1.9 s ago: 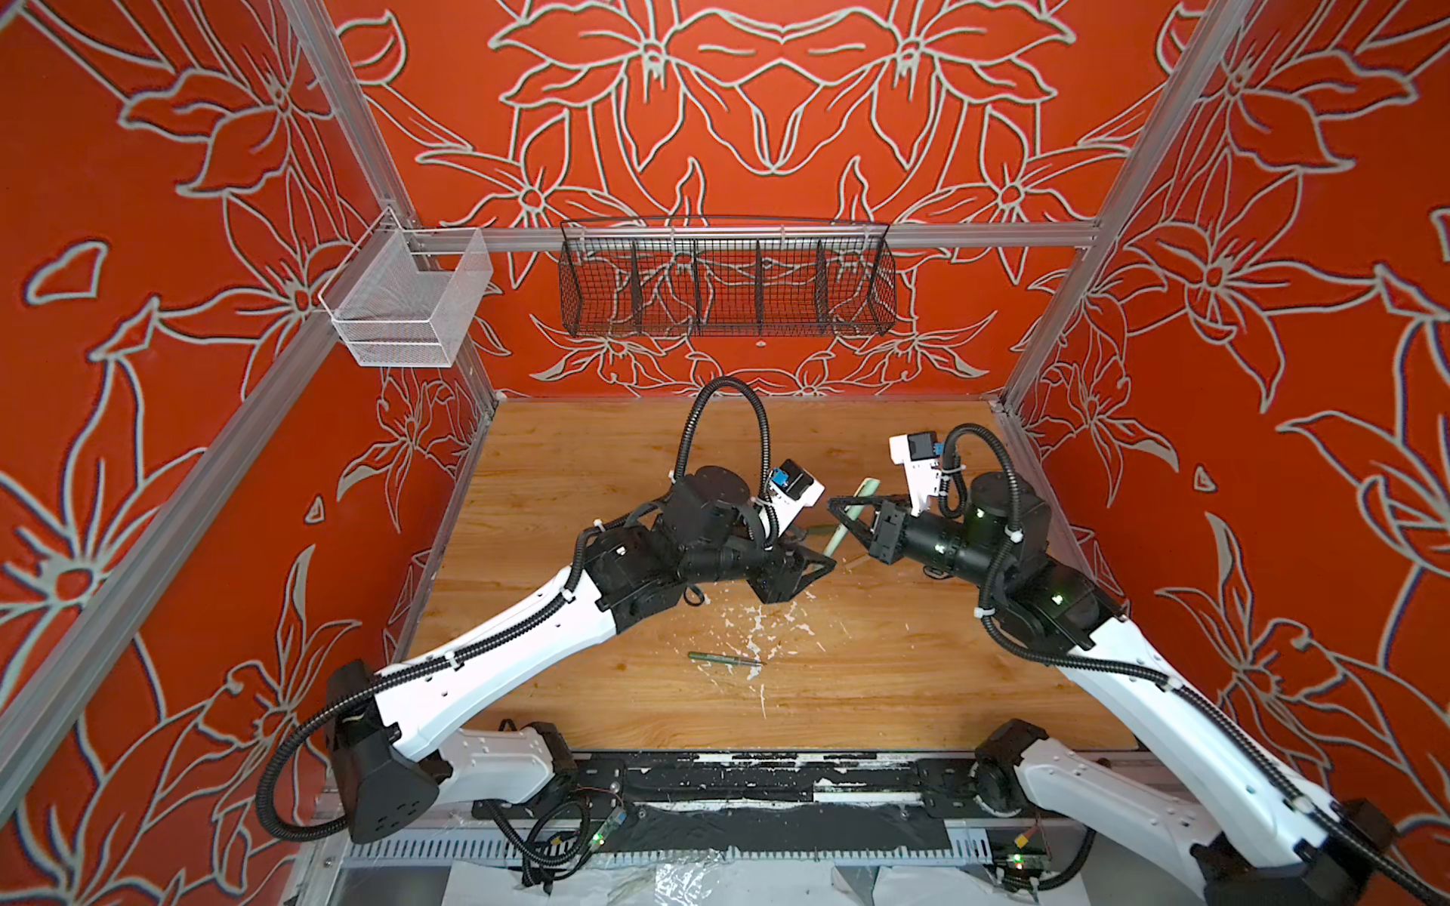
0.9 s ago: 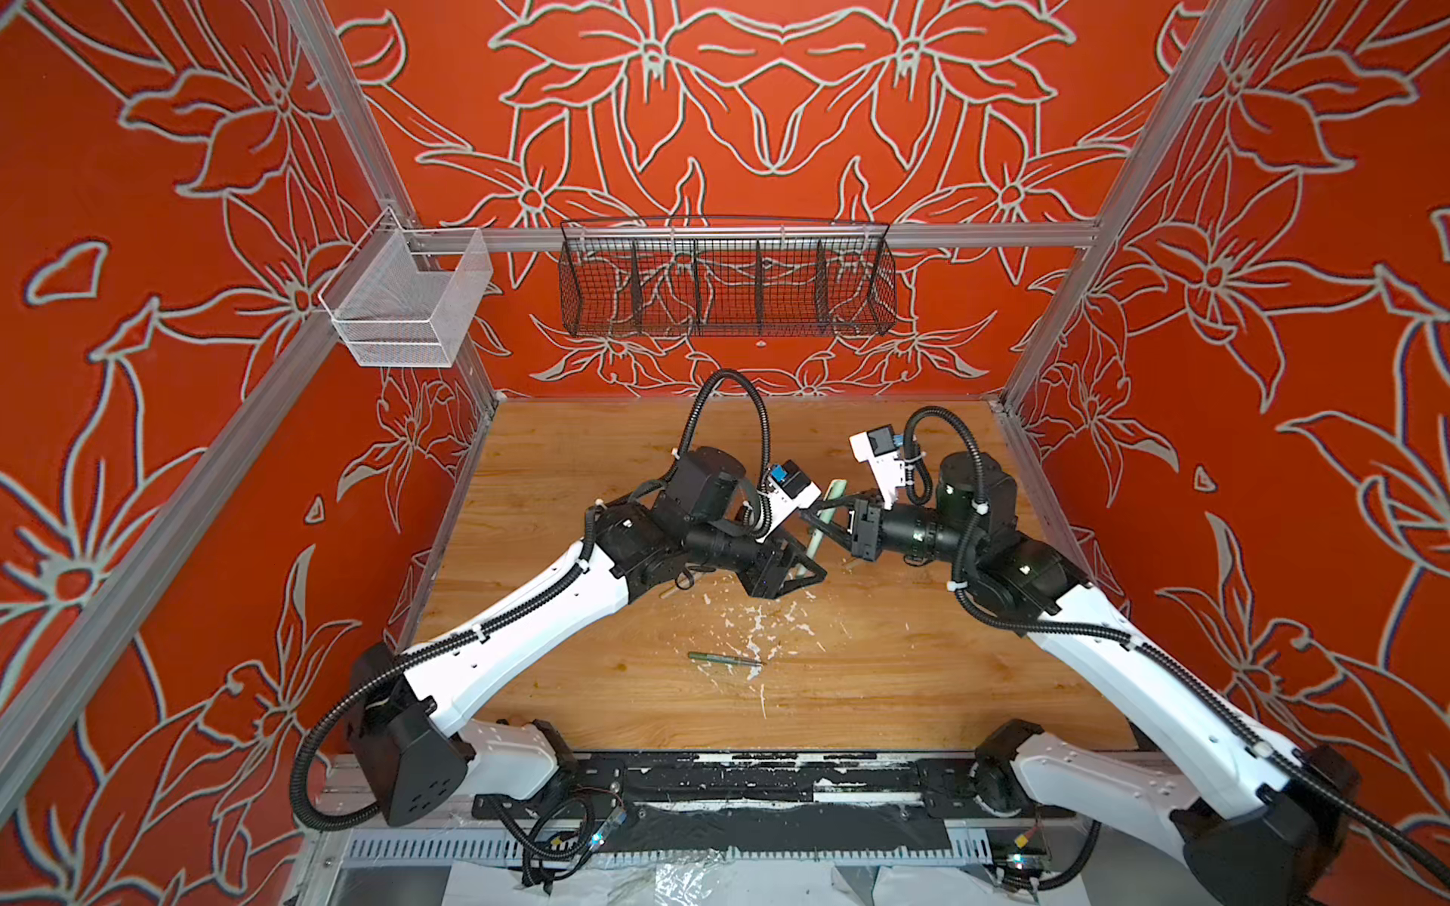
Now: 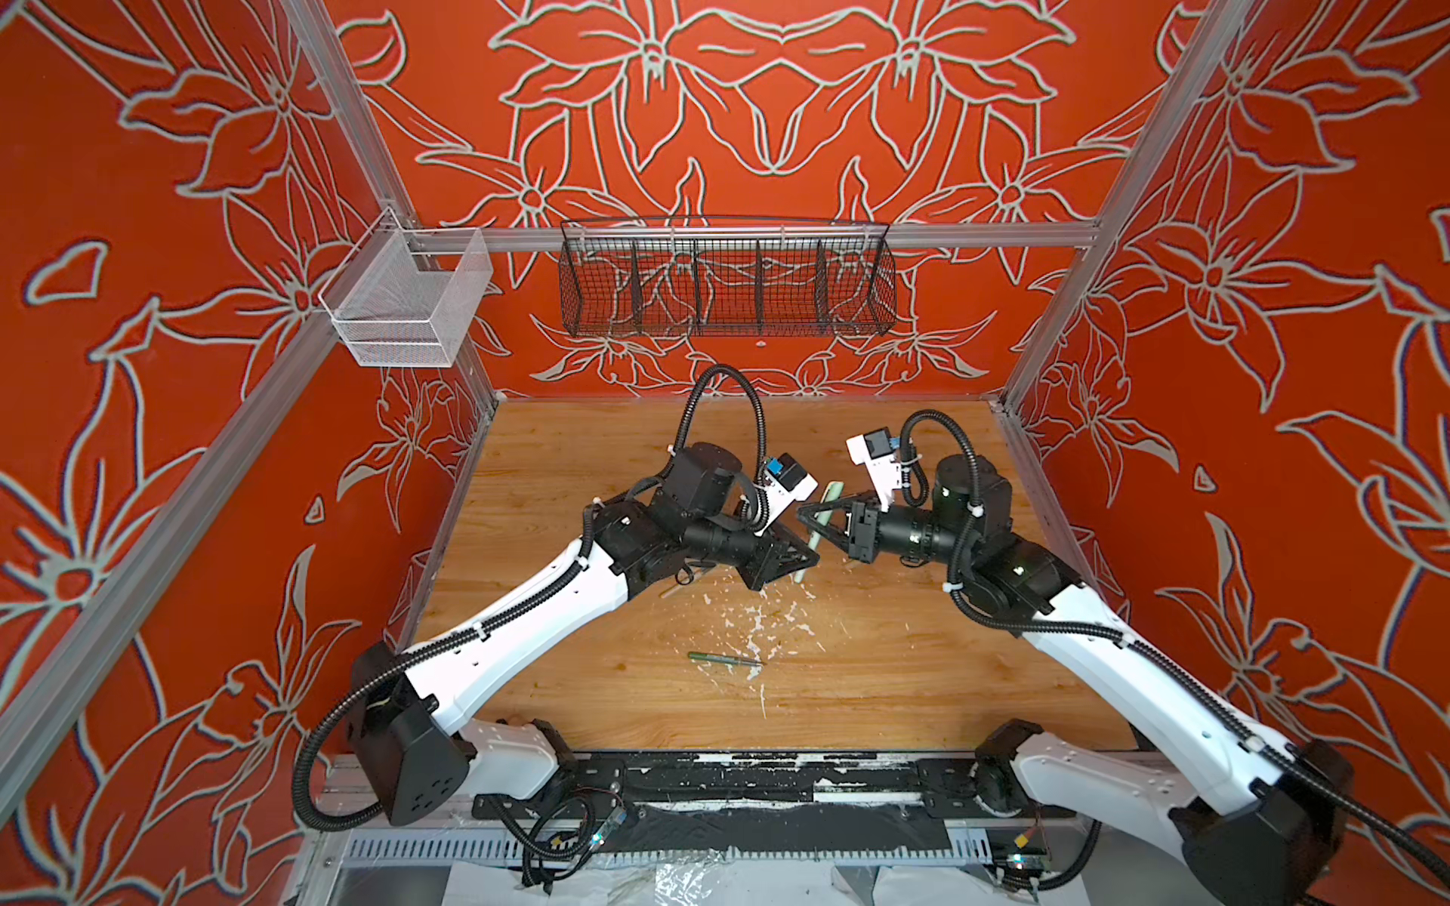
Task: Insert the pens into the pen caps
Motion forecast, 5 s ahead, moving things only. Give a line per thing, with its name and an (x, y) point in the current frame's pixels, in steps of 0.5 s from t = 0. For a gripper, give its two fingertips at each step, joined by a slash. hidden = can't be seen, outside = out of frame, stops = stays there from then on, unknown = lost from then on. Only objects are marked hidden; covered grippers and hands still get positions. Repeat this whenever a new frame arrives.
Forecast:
light green capped pen: (818, 530) (817, 528) (816, 523) (816, 530) (813, 532) (816, 527) (816, 532) (818, 554) (826, 575) (822, 547) (818, 542)
robot's left gripper: (812, 555)/(817, 561) (814, 554)/(816, 556) (810, 547)/(812, 549) (808, 553)/(810, 555) (810, 552)/(812, 554) (809, 551)/(811, 553) (817, 525)/(819, 527) (817, 513)/(818, 515) (808, 449)/(812, 452) (785, 560)/(804, 584) (802, 560)/(815, 581)
robot's right gripper: (799, 513)/(801, 511) (801, 512)/(807, 508) (849, 512)/(866, 505) (831, 496)/(844, 491) (820, 493)/(830, 489) (824, 484)/(826, 483) (835, 467)/(838, 466) (843, 468)/(847, 467) (838, 522)/(842, 522) (830, 497)/(834, 497) (825, 493)/(828, 493)

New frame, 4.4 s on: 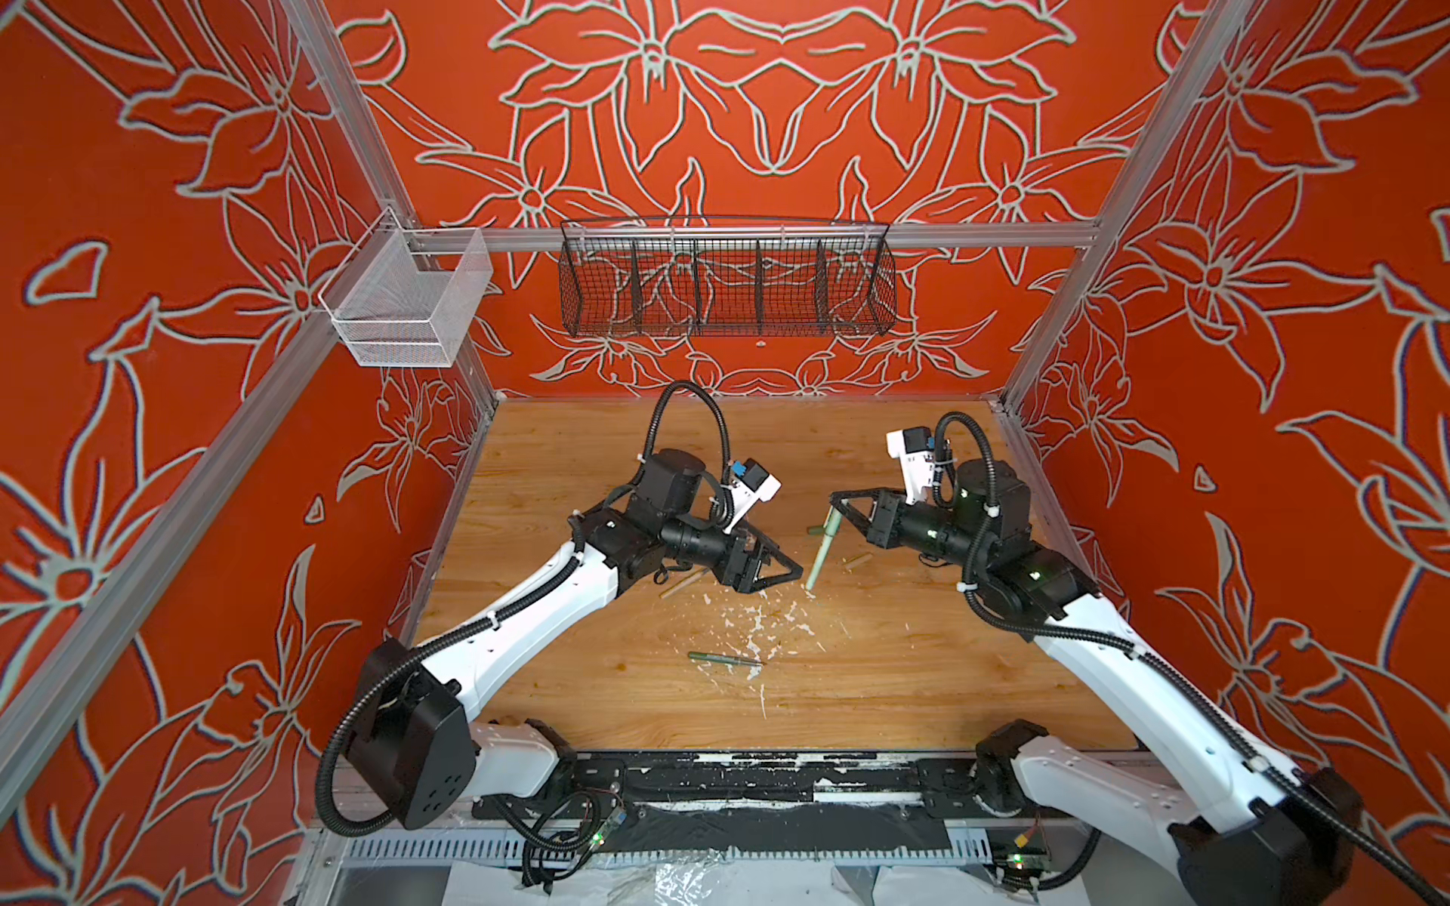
light green capped pen: (822, 548) (818, 541) (816, 543) (817, 542) (825, 533) (834, 554) (843, 598) (841, 559) (838, 544) stops
robot's left gripper: (779, 551)/(799, 573) (798, 562)/(813, 585) (809, 564)/(819, 578) (811, 569)/(817, 576) (817, 560)/(818, 561) (827, 535)/(828, 536) (818, 442)/(819, 443) (794, 557)/(817, 579) (815, 562)/(836, 588) (828, 559)/(843, 577) (835, 570)/(844, 580)
robot's right gripper: (832, 498)/(836, 498) (826, 492)/(829, 492) (823, 494)/(826, 495) (825, 493)/(829, 493) (830, 489)/(833, 488) (844, 474)/(847, 474) (833, 547)/(836, 546) (842, 510)/(847, 510) (841, 496)/(845, 496) stops

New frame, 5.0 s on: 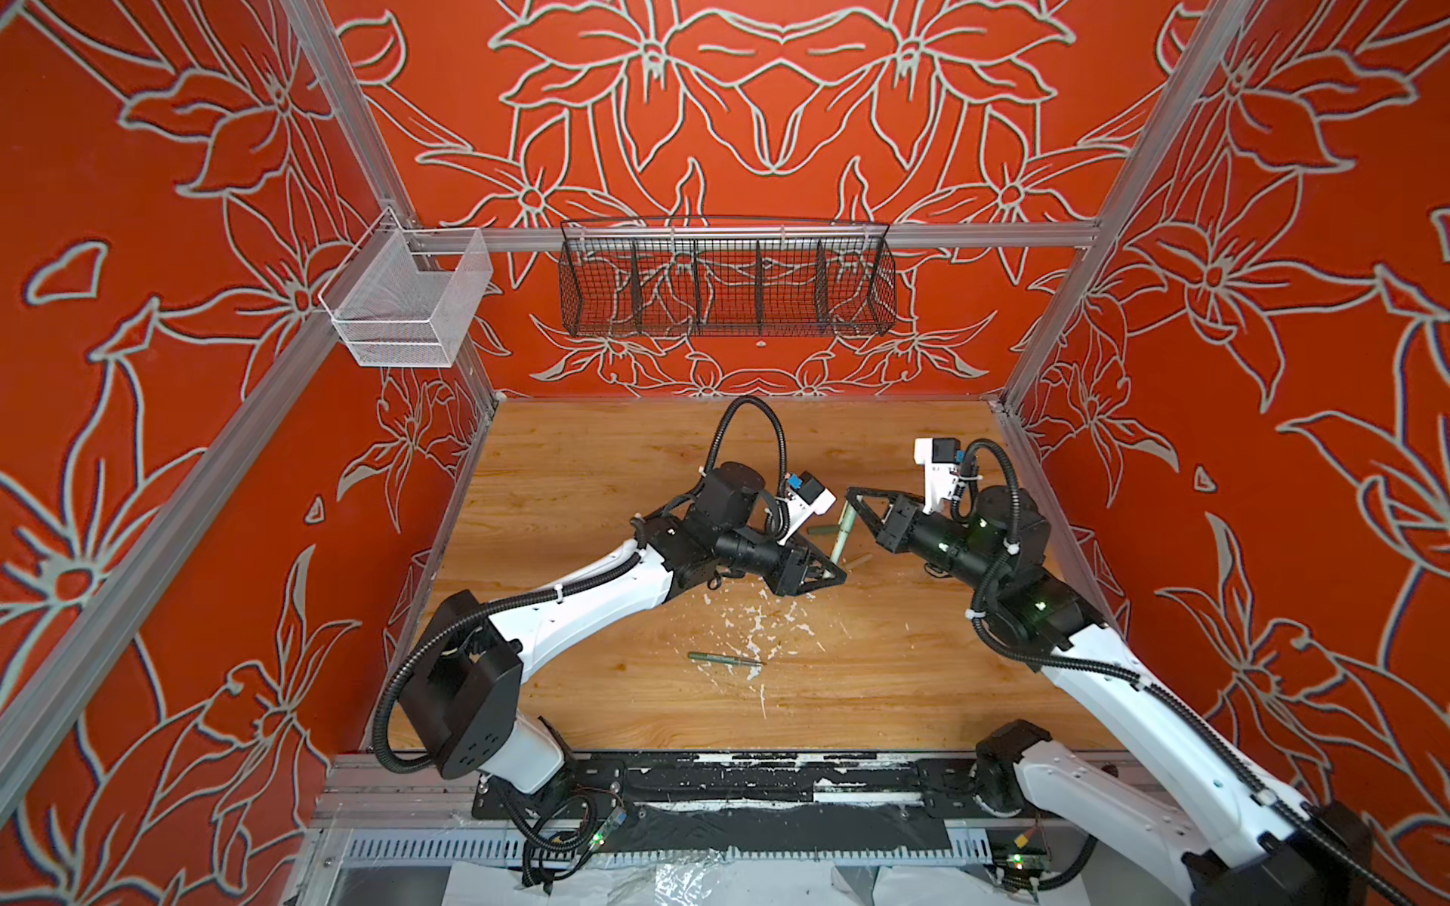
light green capped pen: (843, 537) (847, 539) (844, 533) (838, 540) (842, 532) (850, 520) (859, 507) (866, 505) (868, 504) (867, 502) (853, 522)
robot's left gripper: (835, 570)/(844, 580) (842, 566)/(843, 567) (844, 566)/(845, 567) (836, 571)/(837, 572) (836, 571)/(838, 573) (837, 566)/(838, 567) (849, 532)/(851, 533) stops
robot's right gripper: (847, 492)/(851, 492) (850, 492)/(854, 492) (853, 502)/(866, 501) (852, 505)/(864, 503) (844, 502)/(854, 500) (844, 499)/(847, 499) (862, 474)/(865, 474) (872, 473)/(875, 473) stops

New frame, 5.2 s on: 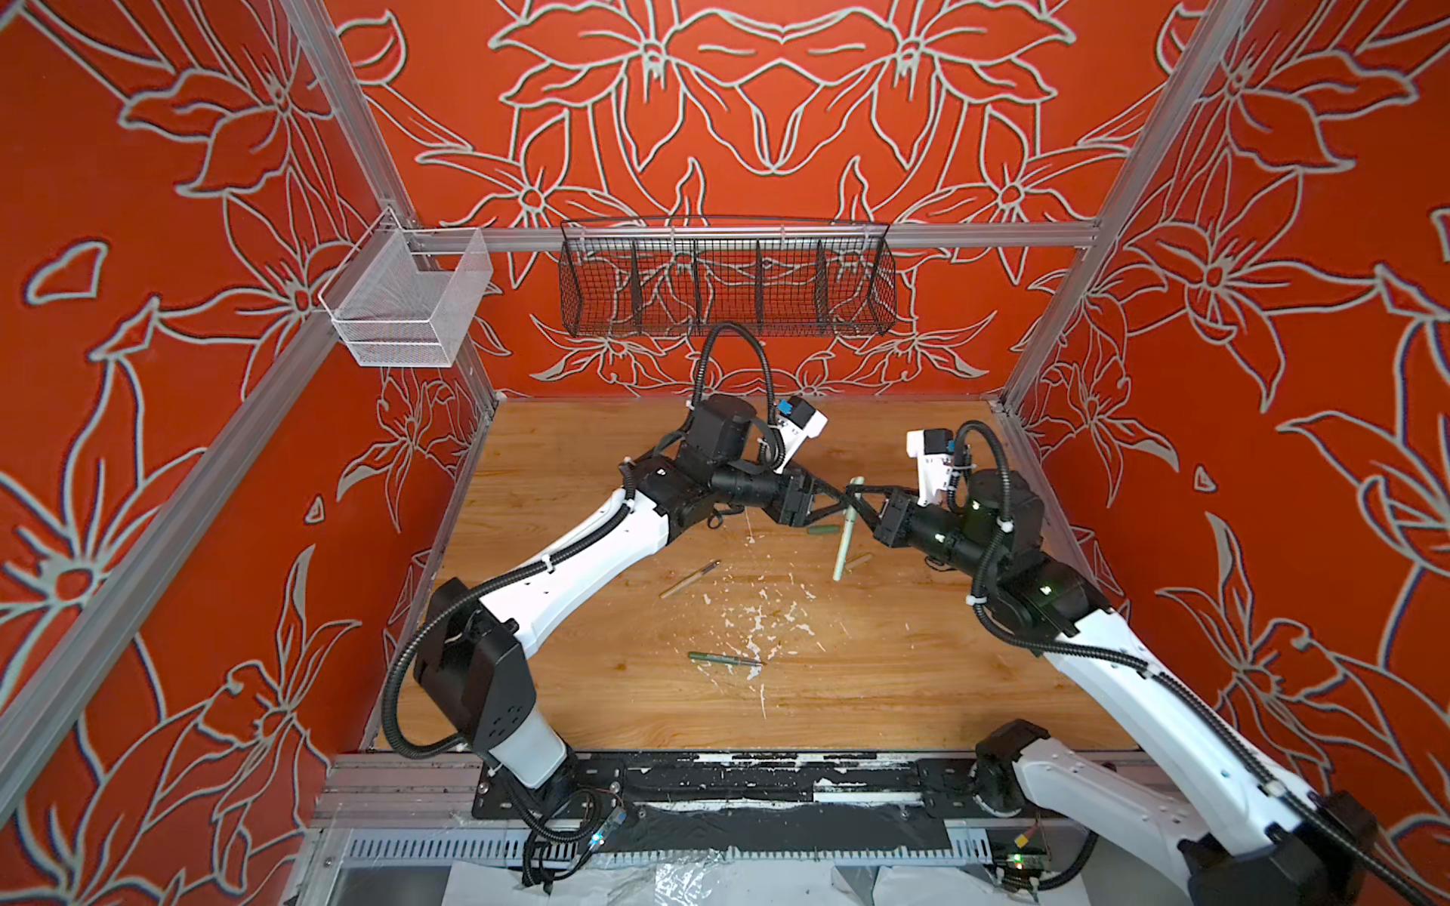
light green capped pen: (847, 530) (848, 555) (850, 553) (854, 546) (854, 541) (861, 547) (863, 564) (873, 535) (904, 514) stops
robot's left gripper: (829, 491)/(849, 505) (808, 514)/(832, 532) (842, 563)/(859, 580) (845, 569)/(858, 582) (851, 578)/(854, 580) (857, 561)/(859, 562) (854, 437)/(854, 438) (751, 515)/(784, 529) (649, 550)/(701, 562) (616, 559)/(670, 562) (617, 566)/(670, 569)
robot's right gripper: (845, 490)/(850, 490) (844, 513)/(849, 514) (845, 515)/(850, 515) (852, 508)/(856, 508) (854, 503)/(859, 503) (865, 496)/(870, 496) (855, 548)/(860, 548) (861, 499)/(867, 498) (892, 475)/(898, 475) (905, 499)/(911, 500) (902, 503)/(912, 504)

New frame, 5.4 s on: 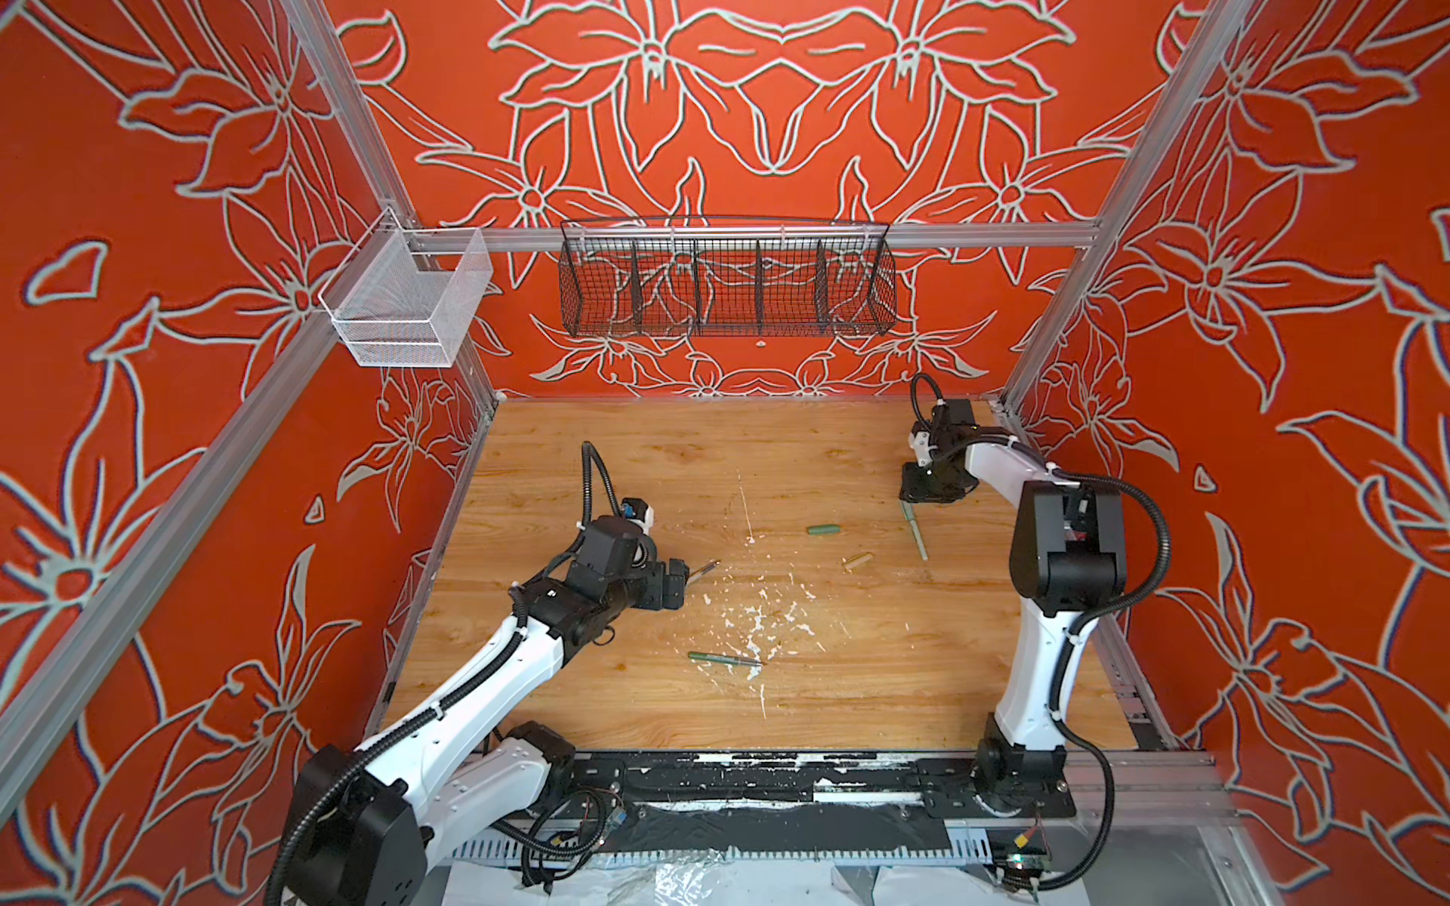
robot's left gripper: (632, 566)/(685, 572) (649, 560)/(700, 568) (646, 559)/(697, 567) (645, 559)/(696, 567) (643, 558)/(695, 566) (641, 557)/(693, 565) (641, 557)/(693, 566) (641, 557)/(693, 566) (672, 582)/(722, 596) (674, 607)/(725, 621) (671, 609)/(722, 623)
robot's right gripper: (902, 495)/(921, 496) (868, 476)/(890, 475) (831, 526)/(853, 530) (819, 530)/(841, 536) (816, 530)/(838, 535) (808, 517)/(830, 522) (818, 522)/(839, 524) (819, 509)/(834, 509) (821, 519)/(834, 519) stops

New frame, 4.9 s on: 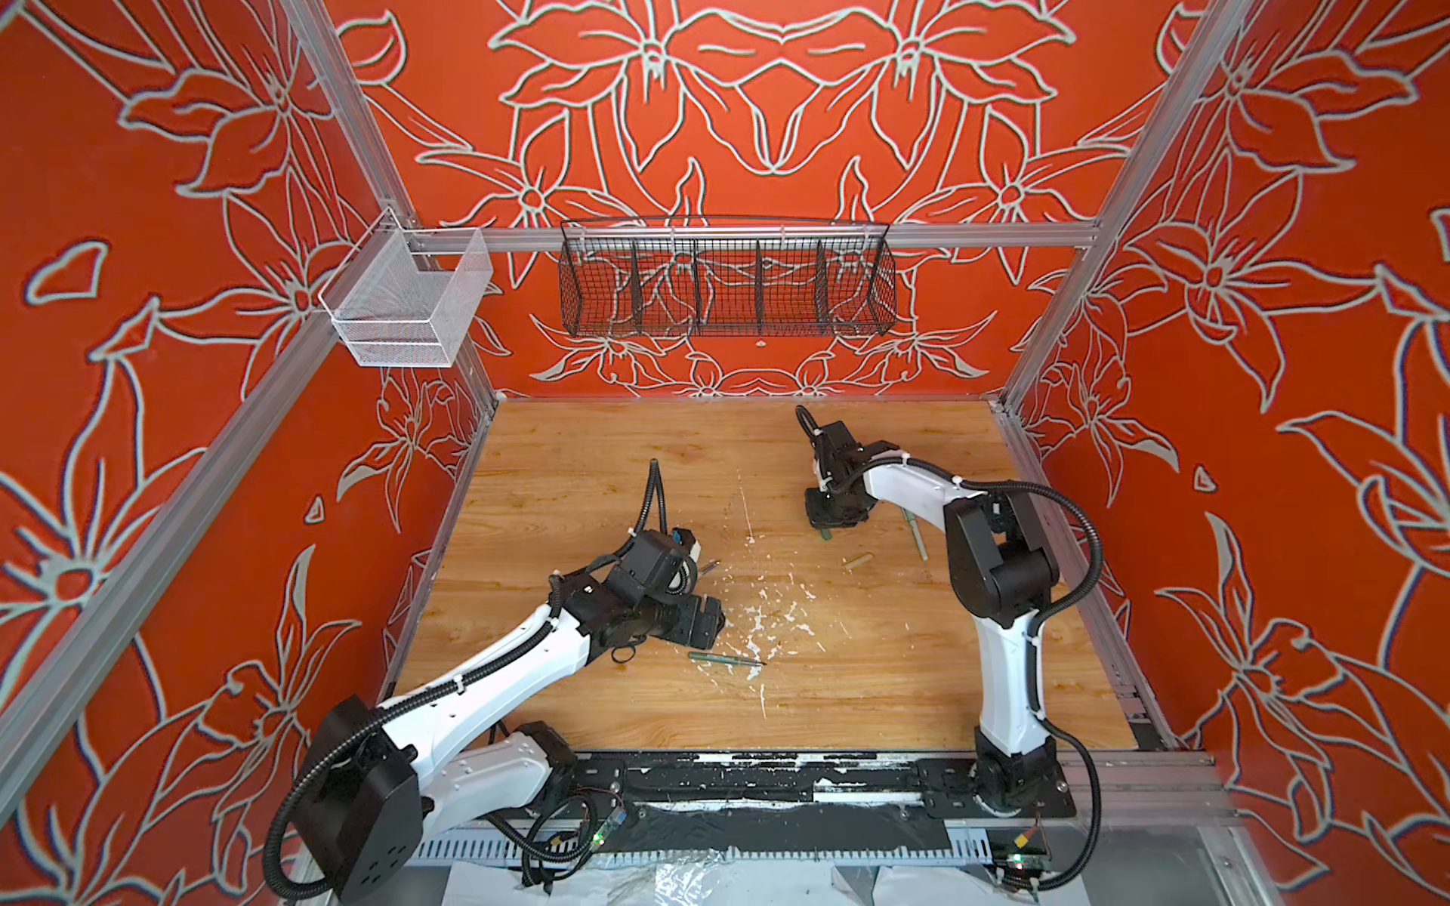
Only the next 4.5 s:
robot's left gripper: (671, 609)/(722, 623) (669, 613)/(721, 627) (671, 616)/(722, 629) (671, 621)/(723, 634) (690, 643)/(741, 666) (687, 643)/(732, 677) (697, 632)/(740, 666) (710, 636)/(750, 665) (713, 640)/(751, 665) (698, 645)/(742, 670)

